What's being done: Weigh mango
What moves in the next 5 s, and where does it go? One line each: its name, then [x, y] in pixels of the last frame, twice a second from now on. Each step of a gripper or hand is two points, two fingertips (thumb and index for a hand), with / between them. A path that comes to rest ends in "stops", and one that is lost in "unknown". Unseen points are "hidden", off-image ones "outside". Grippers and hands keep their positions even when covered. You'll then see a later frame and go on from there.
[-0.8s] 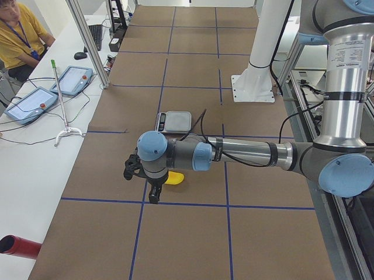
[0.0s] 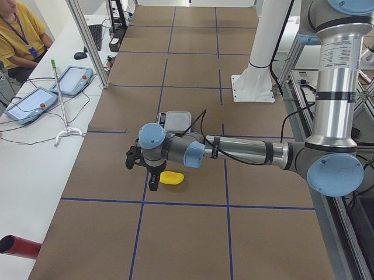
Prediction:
yellow mango: [171, 178] [171, 178] [171, 176] [168, 169] [169, 155] [173, 127] [175, 117] stops
black robot gripper: [153, 190]/[155, 183] [160, 189]/[162, 180] [164, 185]/[166, 176] [163, 177]/[165, 169] [165, 161]/[167, 154] [171, 133]/[172, 127] [174, 122]/[174, 116] [174, 121]/[174, 116] [173, 122]/[173, 116] [171, 123]/[172, 116] [168, 160]/[169, 152]
person's left-side hand: [41, 62]/[43, 66] [41, 63]/[43, 67] [41, 64]/[43, 68] [41, 63]/[43, 67] [40, 63]/[42, 67] [39, 65]/[41, 69] [38, 67]/[40, 71] stops

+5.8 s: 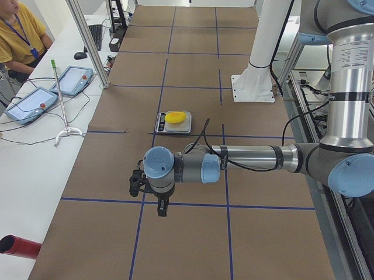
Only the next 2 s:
black robot gripper: [162, 216]/[164, 207] [162, 215]/[163, 206] [161, 214]/[162, 205] [158, 211]/[160, 202] [154, 206]/[157, 198]
person's left-side hand: [37, 69]/[39, 72] [31, 45]/[33, 45] [25, 22]/[27, 18] [20, 9]/[23, 4] [15, 9]/[19, 4]

